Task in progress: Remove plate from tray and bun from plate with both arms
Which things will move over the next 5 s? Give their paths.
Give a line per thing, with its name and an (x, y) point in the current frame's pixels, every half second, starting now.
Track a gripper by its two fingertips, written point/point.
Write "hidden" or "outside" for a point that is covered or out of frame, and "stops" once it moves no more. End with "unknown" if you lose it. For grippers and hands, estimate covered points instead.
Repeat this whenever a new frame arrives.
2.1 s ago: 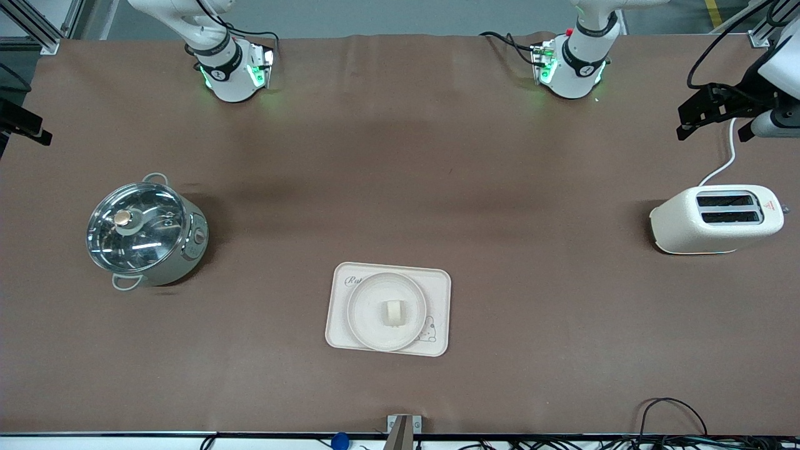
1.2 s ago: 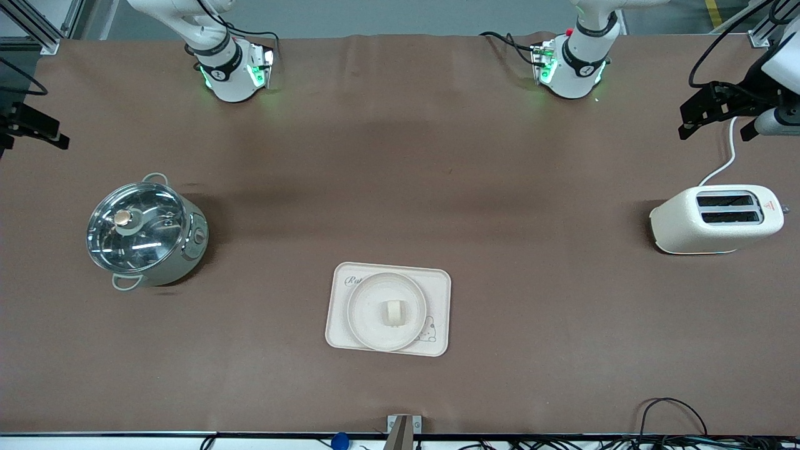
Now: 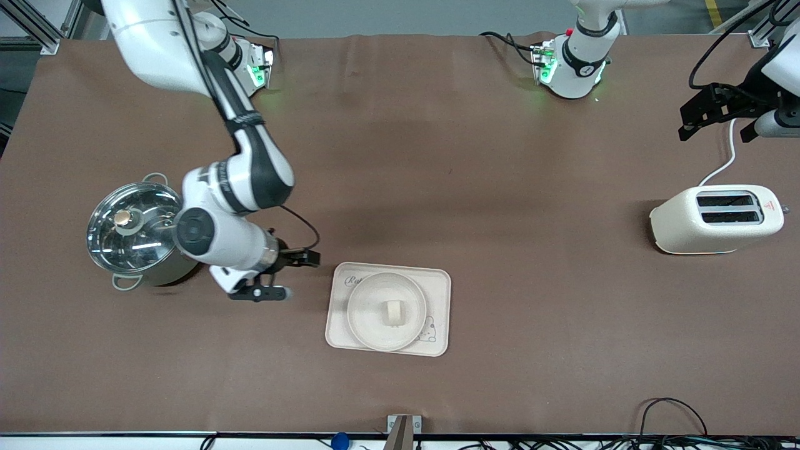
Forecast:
round cream plate: (386, 311) (386, 311) (386, 311) (386, 311) (388, 313) (392, 319) (395, 290) (396, 244) (385, 217) (386, 222) (384, 223)
small white bun: (394, 312) (394, 312) (394, 312) (394, 312) (395, 315) (399, 322) (402, 294) (402, 249) (393, 222) stops
robot's left gripper: (682, 137)/(739, 138) (682, 138)/(739, 139) (682, 138)/(739, 139) (680, 141)/(736, 142) (677, 144)/(733, 146) (677, 145)/(733, 146) (676, 145)/(732, 147) (644, 161)/(697, 163) (565, 183)/(611, 177) (475, 206)/(512, 192) (422, 218)/(454, 203)
robot's right gripper: (278, 264)/(313, 263) (337, 270)/(369, 274) (333, 300)/(363, 307) (340, 316)/(361, 320) (345, 320)/(351, 321) (355, 322)/(357, 322) (358, 305)/(359, 304) (357, 249)/(359, 248) (349, 223)/(351, 222) (349, 230)/(350, 230) (337, 235)/(358, 231)

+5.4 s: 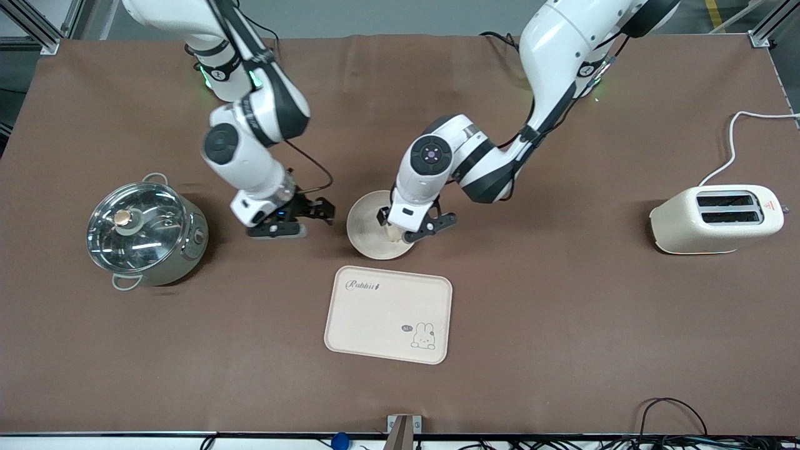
small white bun: (392, 230) hidden hidden hidden (452, 261) (534, 266) (565, 271) stops
robot's left gripper: (388, 222)/(417, 209) (379, 230)/(405, 220) (380, 233)/(400, 227) (381, 239)/(394, 235) (456, 267)/(470, 260) (550, 279)/(562, 271) (561, 279)/(573, 269) (562, 288)/(585, 269) (596, 290)/(631, 273) (662, 240)/(713, 234) (671, 177)/(728, 177)
robot's right gripper: (294, 224)/(327, 222) (197, 228)/(230, 232) (115, 232)/(156, 234) (57, 214)/(107, 214) (49, 191)/(100, 191) (42, 191)/(94, 192) (33, 186)/(88, 185) (31, 163)/(86, 163) (34, 161)/(88, 161) (16, 162)/(70, 164) (11, 157)/(64, 160)

